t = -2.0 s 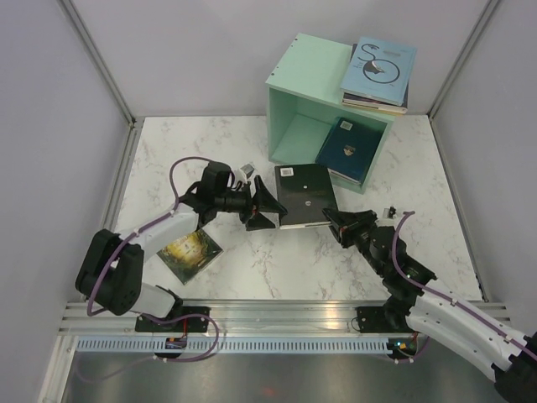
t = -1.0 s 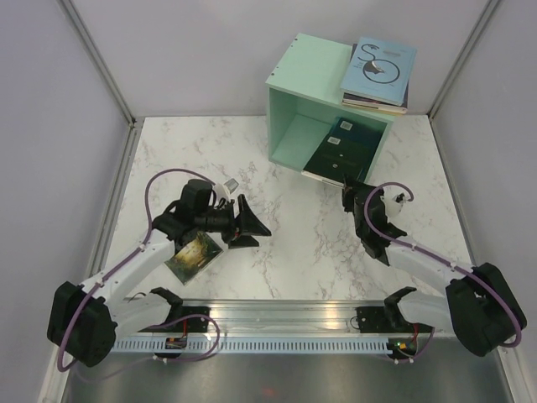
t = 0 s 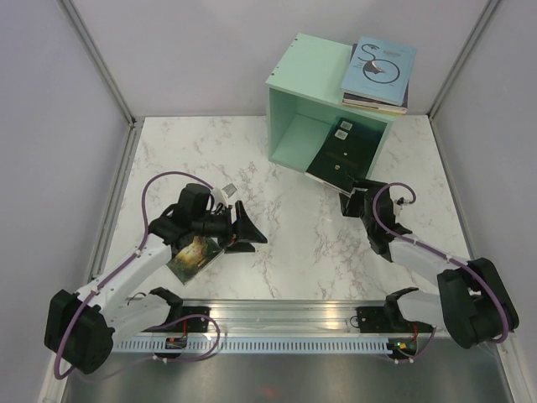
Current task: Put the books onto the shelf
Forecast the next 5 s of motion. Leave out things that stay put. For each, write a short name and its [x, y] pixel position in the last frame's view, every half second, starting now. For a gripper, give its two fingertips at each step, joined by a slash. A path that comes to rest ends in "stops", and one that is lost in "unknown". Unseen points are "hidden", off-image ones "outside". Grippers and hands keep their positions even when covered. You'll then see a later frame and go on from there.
black book: [341, 158] [342, 157] [343, 156] [343, 155] [343, 155] [344, 153] [347, 148] [350, 143] stops
robot's left gripper: [255, 248]/[266, 240] [255, 248]/[266, 240] [254, 247]/[265, 239] [254, 247]/[265, 239] [253, 246]/[264, 238] [249, 240]/[259, 232] [245, 237]/[254, 228] [243, 242]/[252, 233] [240, 243]/[249, 234] [198, 232]/[211, 216] [142, 245]/[154, 226]
robot's right gripper: [348, 174]/[342, 192] [338, 183]/[336, 191] [329, 174]/[329, 174] [317, 176]/[317, 176] [321, 191]/[321, 191] [324, 187]/[324, 187] [328, 183]/[328, 183] [332, 173]/[333, 175] [338, 171]/[340, 173] [279, 199]/[286, 201] [273, 230]/[281, 231]

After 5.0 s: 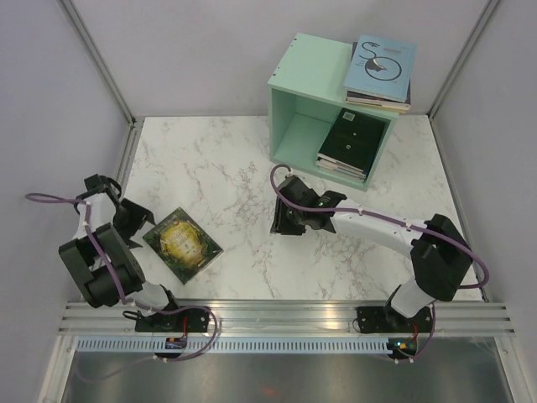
green and yellow book: [183, 245] [199, 246] [229, 247] [260, 248] [268, 249] [274, 250] [275, 252] [256, 262] [240, 270] [234, 269] [236, 266]
robot's left gripper: [142, 245]/[154, 226] [149, 247]/[162, 230] [182, 230]/[198, 217] [227, 237]/[248, 229] [223, 260]/[243, 249] [258, 268]/[269, 254] [257, 267]/[268, 253] [254, 260]/[266, 246] [267, 218]/[276, 208] [219, 231]/[240, 222] [208, 239]/[226, 230]
robot's right gripper: [273, 230]/[281, 231] [287, 234]/[296, 235] [295, 237]/[303, 238] [290, 233]/[297, 235] [281, 235]/[290, 237] [284, 231]/[292, 234] [286, 237]/[292, 239] [274, 255]/[279, 257] [269, 296]/[272, 297] [272, 296]/[277, 298] [249, 264]/[254, 266]

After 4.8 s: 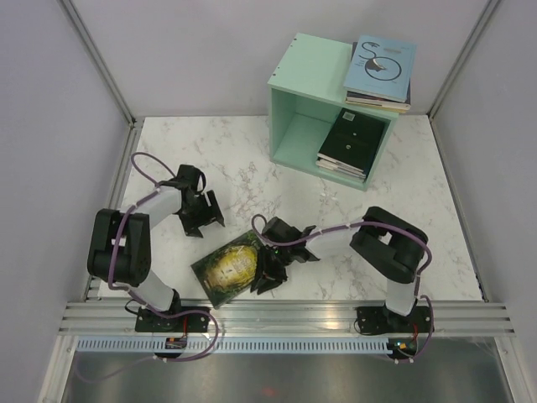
green and yellow book: [232, 268] [241, 264] [251, 260] [252, 260] [255, 261] [262, 261] [266, 261] [267, 261] [257, 260] [255, 252] [255, 244]
robot's left gripper: [203, 236]/[224, 226] [219, 248]/[235, 237] [221, 261]/[238, 249] [229, 265]/[248, 258] [231, 264]/[254, 251] [265, 247]/[272, 235] [269, 254]/[281, 243] [268, 258]/[285, 251] [257, 259]/[275, 248] [257, 242]/[269, 227] [258, 248]/[267, 237]
robot's right gripper: [253, 290]/[258, 291] [266, 235]/[270, 238] [285, 249]/[289, 252] [271, 257]/[275, 260] [276, 261]/[279, 263] [283, 272]/[287, 274] [297, 252]/[301, 254] [301, 248]/[304, 251] [301, 248]/[305, 250] [302, 248]/[306, 250] [299, 237]/[304, 244]

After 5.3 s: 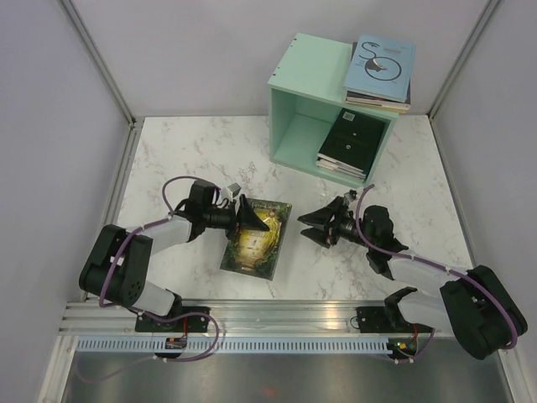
green and yellow book: [257, 238] [262, 238] [275, 237] [287, 236] [290, 231] [296, 224] [296, 219] [302, 205] [305, 194] [313, 200] [315, 195]
robot's left gripper: [260, 241]/[269, 228] [266, 239]/[274, 227] [270, 246]/[280, 233] [266, 240]/[277, 227] [272, 236]/[275, 232] [278, 230]/[278, 227] [283, 226]/[283, 225] [290, 208]/[290, 206] [294, 200]/[295, 198] [299, 205]/[300, 204] [283, 209]/[290, 195]
robot's right gripper: [299, 219]/[301, 231] [281, 217]/[285, 228] [279, 225]/[279, 226] [302, 218]/[302, 220] [302, 217]/[302, 218] [303, 202]/[303, 203] [303, 198]/[304, 200] [304, 204]/[309, 219] [318, 214]/[319, 228] [320, 219]/[320, 220] [321, 220]/[322, 221]

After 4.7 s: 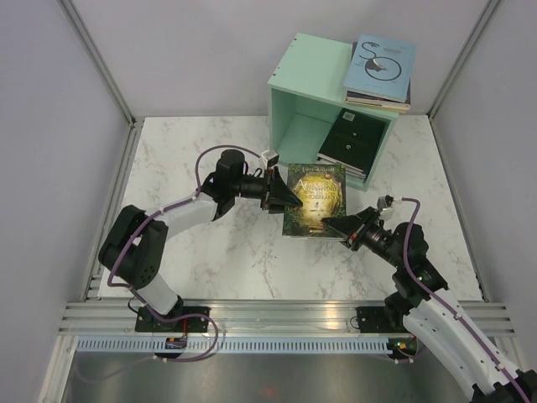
green and yellow book: [315, 201] [315, 189] [336, 162] [345, 152] [345, 155] [346, 157] [350, 147] [353, 137] stops
robot's left gripper: [300, 209]/[302, 203] [264, 200]/[270, 186] [256, 216]/[262, 203] [253, 223]/[259, 211] [254, 224]/[260, 212] [254, 224]/[260, 213] [253, 227]/[259, 215] [250, 227]/[256, 215] [246, 227]/[252, 215] stops
robot's right gripper: [322, 220]/[322, 221] [321, 205]/[321, 206] [337, 171]/[337, 173] [353, 154]/[352, 168] [353, 172]/[352, 186] [352, 183]/[351, 187] [361, 172]/[361, 172] [360, 162]/[360, 162] [360, 165]/[357, 180] [348, 188]/[348, 188] [331, 179]/[331, 179]

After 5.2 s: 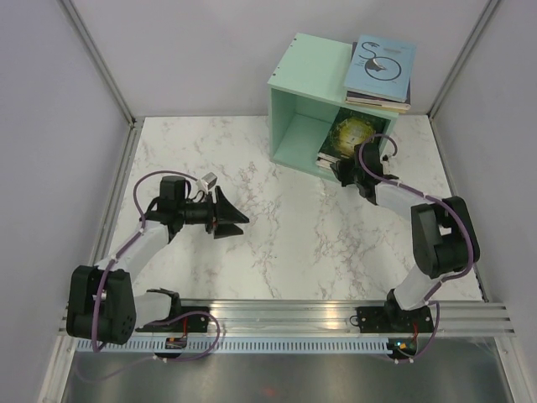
robot's left gripper: [243, 231]/[248, 220] [238, 233]/[244, 222] [236, 229]/[244, 218] [229, 219]/[242, 206] [193, 202]/[216, 190] [167, 208]/[195, 206] [169, 210]/[196, 205] [175, 193]/[201, 191] stops
robot's right gripper: [332, 165]/[332, 165] [335, 165]/[335, 165] [322, 171]/[325, 176] [298, 206]/[310, 211] [306, 213]/[325, 212] [329, 216]/[350, 208] [332, 217]/[356, 215] [340, 216]/[368, 213] [357, 221]/[385, 217] [367, 206]/[395, 208] [365, 192]/[391, 194]

